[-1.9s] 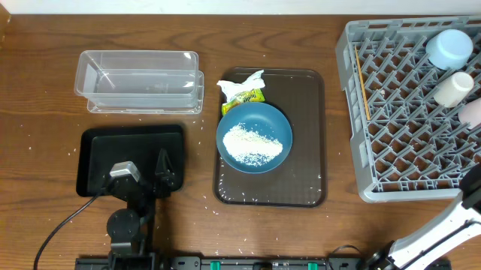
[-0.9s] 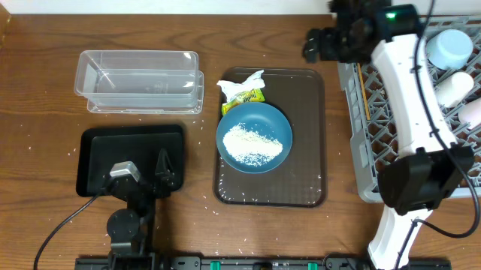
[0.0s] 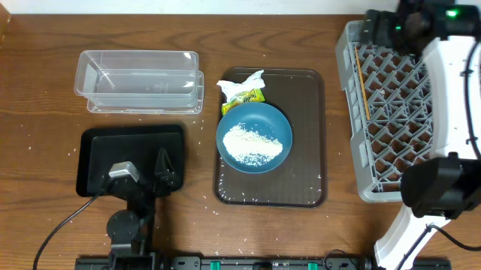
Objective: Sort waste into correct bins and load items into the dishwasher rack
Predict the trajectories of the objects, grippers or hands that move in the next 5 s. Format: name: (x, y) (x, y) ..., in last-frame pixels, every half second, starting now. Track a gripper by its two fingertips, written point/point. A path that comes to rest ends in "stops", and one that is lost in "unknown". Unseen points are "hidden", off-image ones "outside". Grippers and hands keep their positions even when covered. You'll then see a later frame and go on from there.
left gripper: (163, 148)/(126, 149) (186, 135)/(157, 132) (218, 121)/(204, 110) (243, 120)/(237, 105) (260, 134)/(254, 121) (278, 148)/(272, 137) (285, 153)/(278, 144) (287, 155)/(279, 146) (287, 156)/(280, 148) (286, 154)/(281, 149) (284, 150)/(281, 147)

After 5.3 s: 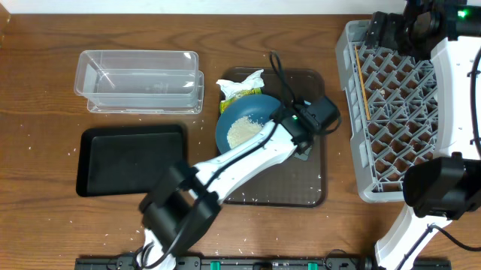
blue bowl: (253, 129) (231, 120) (193, 125) (166, 130) (163, 131) (159, 130) (155, 134) (148, 138) (138, 138) (130, 139) (146, 139)
pile of white rice: (249, 136) (225, 129) (187, 137) (160, 143) (157, 144) (150, 144) (144, 157) (144, 164) (147, 165) stops
left gripper: (284, 147)/(281, 144) (262, 132)/(258, 129) (219, 122)/(215, 119) (185, 113)/(181, 112) (171, 107)/(166, 108) (159, 100)/(155, 102) (153, 101)/(148, 105) (142, 103)/(138, 107) (126, 104)/(124, 108) (116, 106)/(114, 110) (141, 112)/(139, 116)

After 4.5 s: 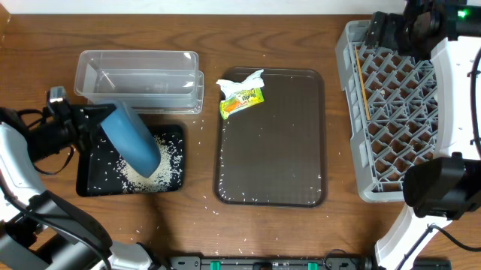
blue bowl: (130, 139) (147, 139) (200, 126) (244, 116) (269, 111) (275, 131) (275, 138) (281, 144) (285, 146) stops
left gripper: (116, 106)/(113, 110) (143, 112)/(140, 116) (203, 114)/(201, 118) (266, 113)/(262, 111) (298, 129)/(295, 125) (305, 151)/(302, 147) (307, 157)/(302, 151) (307, 156)/(298, 147) (285, 126)/(267, 118) (254, 89)/(229, 83) (254, 93)/(231, 88)

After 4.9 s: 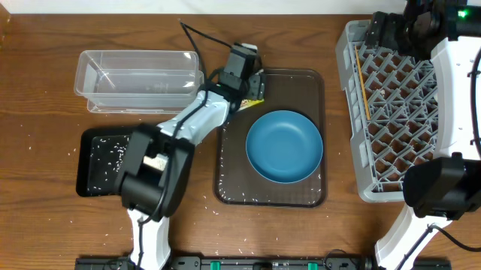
crumpled white napkin: (240, 84) hidden (247, 95) (240, 90) hidden (150, 95) (157, 88) (162, 83) stops
yellow-green snack wrapper: (243, 103) (245, 109) (253, 112) (259, 113) (259, 113) (259, 113) (259, 113) (259, 113) (258, 113) (256, 113) (252, 114)
left gripper: (256, 93)/(229, 87) (247, 94)/(236, 91) (248, 95)/(242, 93) (245, 90)/(239, 88) (196, 83)/(191, 82) (155, 85)/(151, 86) (163, 74)/(149, 85) (224, 88)/(206, 92) (262, 111)/(244, 106) (265, 118)/(247, 112) (262, 116)/(244, 110)

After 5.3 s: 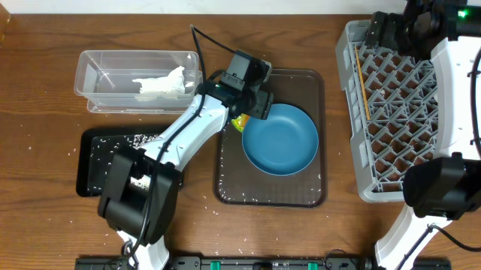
yellow-green snack wrapper: (250, 114) (250, 113) (251, 113) (252, 113) (251, 109) (224, 94) (171, 75) (159, 72) (167, 79) stops
left gripper: (261, 115)/(242, 109) (258, 116)/(241, 109) (255, 118)/(240, 109) (253, 118)/(242, 111) (251, 114)/(244, 109) (223, 98)/(217, 95) (169, 76)/(163, 76) (155, 73)/(147, 76) (152, 73)/(135, 85) (109, 90)/(90, 102) (80, 113)/(61, 124)

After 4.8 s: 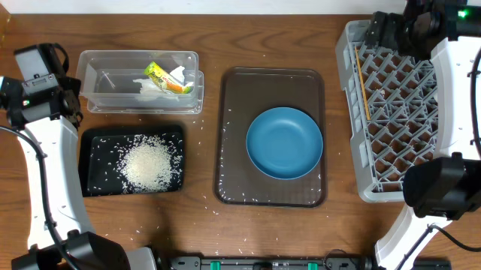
blue bowl: (285, 143) (285, 143) (285, 143) (285, 143) (275, 150) (267, 153) (269, 153) (269, 152) (271, 150) (263, 137) (264, 131)
right gripper: (366, 44)/(371, 22) (349, 39)/(356, 21) (247, 110)/(258, 94) (240, 154)/(257, 144) (242, 170)/(257, 158) (238, 172)/(253, 160) (226, 180)/(241, 167) (235, 182)/(247, 170) (241, 175)/(247, 168) (233, 161)/(238, 156) (234, 153)/(238, 148)

